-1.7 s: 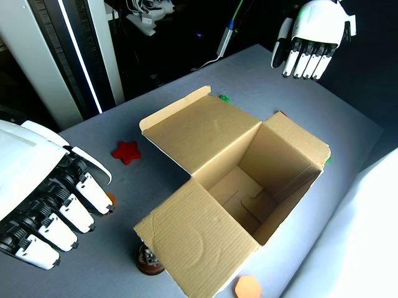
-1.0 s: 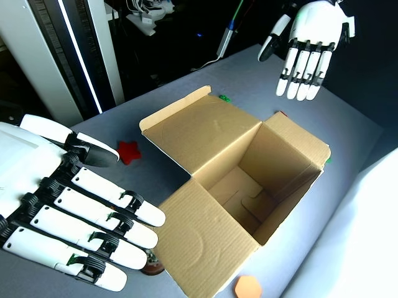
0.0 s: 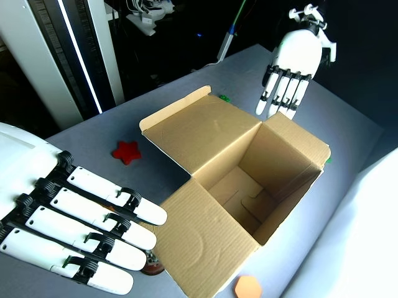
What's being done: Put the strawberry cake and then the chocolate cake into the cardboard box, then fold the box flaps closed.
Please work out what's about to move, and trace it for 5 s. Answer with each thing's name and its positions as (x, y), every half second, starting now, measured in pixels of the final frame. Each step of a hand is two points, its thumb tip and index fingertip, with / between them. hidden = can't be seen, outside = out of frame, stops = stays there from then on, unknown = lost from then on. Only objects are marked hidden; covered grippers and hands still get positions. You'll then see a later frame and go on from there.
right robot hand: (265, 84)/(259, 112) (265, 96)/(264, 121) (265, 108)/(269, 130) (265, 119)/(273, 141) (268, 128)/(275, 149) (272, 131)/(278, 150) (275, 133)/(280, 150) (276, 132)/(280, 147) (280, 125)/(284, 141) (288, 111)/(293, 129) (293, 100)/(298, 120)

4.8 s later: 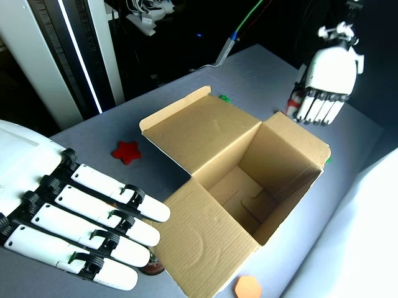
white and red strawberry cake: (299, 107) (303, 106) (306, 105) (292, 115) (269, 134) (274, 148) (260, 156) (253, 190) (248, 204) (245, 192) (244, 195)
left robot hand: (96, 187)/(167, 215) (96, 186)/(167, 214) (96, 186)/(167, 213) (95, 186)/(166, 214) (96, 186)/(167, 214) (98, 184)/(169, 212) (96, 188)/(167, 217) (90, 212)/(154, 259) (95, 224)/(153, 280) (115, 219)/(166, 275) (130, 221)/(171, 283)
right robot hand: (292, 101)/(298, 120) (295, 99)/(299, 120) (297, 97)/(300, 120) (284, 106)/(278, 130) (259, 125)/(241, 149) (267, 137)/(250, 165) (259, 140)/(244, 184) (271, 133)/(259, 181) (278, 118)/(278, 168) (279, 94)/(297, 142) (276, 84)/(294, 127)

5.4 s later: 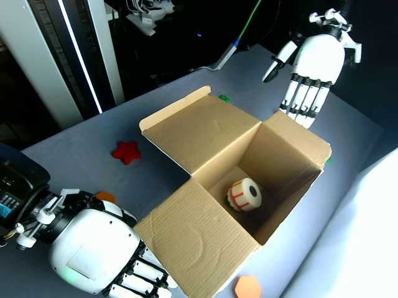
white and red strawberry cake: (244, 195) (244, 195) (244, 195) (244, 195) (244, 195) (244, 195) (244, 195) (244, 195) (246, 195) (252, 197) (258, 198)
brown chocolate cake: hidden hidden hidden (139, 253) (99, 296) (128, 291) (193, 227) hidden (234, 177) (227, 189) (221, 201)
left robot hand: (134, 223)/(175, 284) (141, 228)/(176, 282) (141, 238)/(162, 265) (132, 240)/(157, 272) (89, 282)/(107, 297) (104, 264)/(143, 297) (171, 202)/(218, 202) (214, 180)/(254, 172) (227, 154)/(268, 151) (227, 151)/(276, 144) (227, 147)/(285, 137)
right robot hand: (265, 80)/(279, 119) (254, 82)/(267, 121) (252, 84)/(268, 124) (248, 83)/(264, 123) (252, 89)/(269, 126) (250, 92)/(266, 126) (248, 93)/(264, 127) (250, 94)/(268, 127) (252, 95)/(270, 127) (254, 96)/(275, 126) (257, 96)/(280, 125)

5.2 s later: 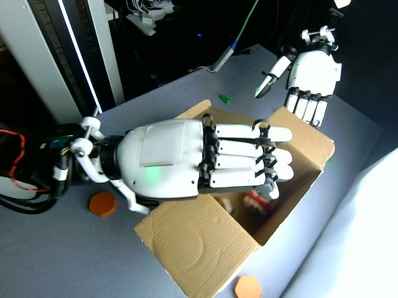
white and red strawberry cake: (260, 199) (247, 202) (244, 202) (243, 201) (243, 201) hidden hidden hidden hidden hidden hidden
cardboard box with flaps: (234, 188) (235, 185) (234, 186) (231, 187) (231, 187) (233, 181) (234, 175) (235, 173) (236, 174) (235, 172) (233, 168)
left robot hand: (227, 146)/(289, 135) (178, 200)/(224, 271) (123, 279)/(140, 297) (128, 240)/(168, 297) (136, 204)/(171, 258) (148, 180)/(192, 224) (161, 155)/(213, 191) (170, 141)/(226, 171) (172, 142)/(227, 171) (160, 158)/(211, 205) (139, 186)/(178, 262)
right robot hand: (257, 96)/(282, 125) (264, 95)/(293, 123) (270, 99)/(301, 133) (261, 102)/(285, 147) (251, 105)/(267, 151) (265, 102)/(287, 146) (279, 98)/(307, 141) (276, 93)/(301, 135) (248, 84)/(256, 125) (223, 84)/(226, 116) (201, 76)/(207, 99)

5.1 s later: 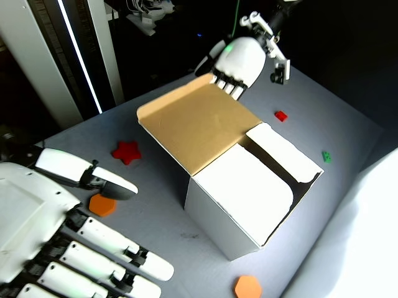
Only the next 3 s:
cardboard box with flaps: (233, 168) (240, 175) (246, 182) (253, 189) stops
left robot hand: (134, 192)/(170, 274) (137, 190)/(174, 274) (140, 188)/(177, 274) (143, 186)/(180, 274) (143, 186)/(180, 272) (143, 183)/(161, 253) (137, 194)/(137, 239)
right robot hand: (197, 74)/(204, 96) (209, 88)/(217, 119) (221, 102)/(231, 142) (233, 115)/(244, 166) (246, 96)/(260, 142) (250, 75)/(265, 112) (224, 58)/(238, 76)

